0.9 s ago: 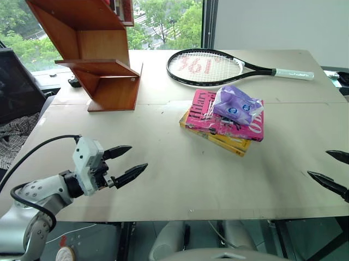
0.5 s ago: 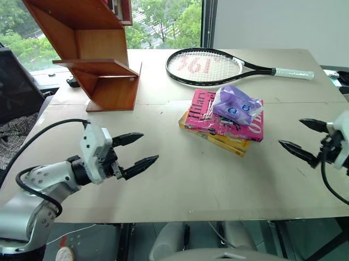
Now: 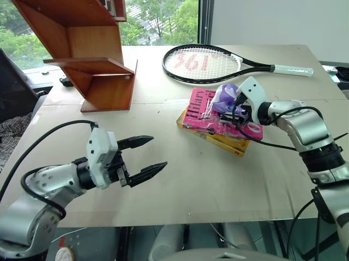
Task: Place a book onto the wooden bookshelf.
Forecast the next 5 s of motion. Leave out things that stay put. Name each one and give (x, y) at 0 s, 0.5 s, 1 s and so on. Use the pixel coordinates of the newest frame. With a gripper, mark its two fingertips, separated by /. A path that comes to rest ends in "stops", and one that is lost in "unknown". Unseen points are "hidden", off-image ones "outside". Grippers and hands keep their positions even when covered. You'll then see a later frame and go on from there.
purple tissue pack: (232, 102) (254, 93) (301, 132) (302, 134) (303, 134) (303, 134) (303, 134) (303, 134) (305, 135) (310, 136) (306, 135)
pink book: (224, 113) (226, 113) (221, 113) (221, 113) (212, 111) (198, 108) (193, 107) (191, 106) (192, 106) (195, 107) (195, 108)
wooden bookshelf: (86, 47) (91, 46) (83, 48) (83, 48) (83, 48) (83, 48) (85, 48) (89, 47) (92, 47) stops
left gripper: (154, 138)/(167, 162) (159, 131)/(172, 159) (190, 127)/(202, 159) (177, 135)/(190, 161) (162, 145)/(177, 168) (156, 148)/(172, 169) (156, 137)/(167, 151) (158, 123)/(163, 130) (168, 109)/(166, 124) (177, 99)/(179, 116) (177, 107)/(179, 116)
right gripper: (228, 105)/(220, 116) (249, 100)/(245, 105) (294, 132)/(291, 138) (273, 120)/(272, 123) (249, 114)/(247, 117) (231, 113)/(229, 116) (241, 116)/(236, 129) (258, 120)/(249, 145) (266, 125)/(252, 156) (269, 129)/(255, 162) (265, 124)/(251, 158)

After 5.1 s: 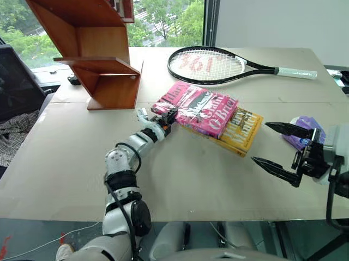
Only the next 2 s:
pink book: (195, 109) (166, 30) (101, 23) (95, 41) (95, 50)
wooden bookshelf: (94, 46) (83, 48) (80, 45) (77, 45) (73, 44)
left gripper: (177, 109)/(179, 116) (158, 18)/(152, 26) (105, 12)/(104, 35) (95, 28)/(94, 51) (94, 33)/(98, 71)
right gripper: (264, 123)/(251, 157) (266, 88)/(249, 117) (262, 75)/(245, 107) (264, 77)/(248, 112) (273, 74)/(257, 111)

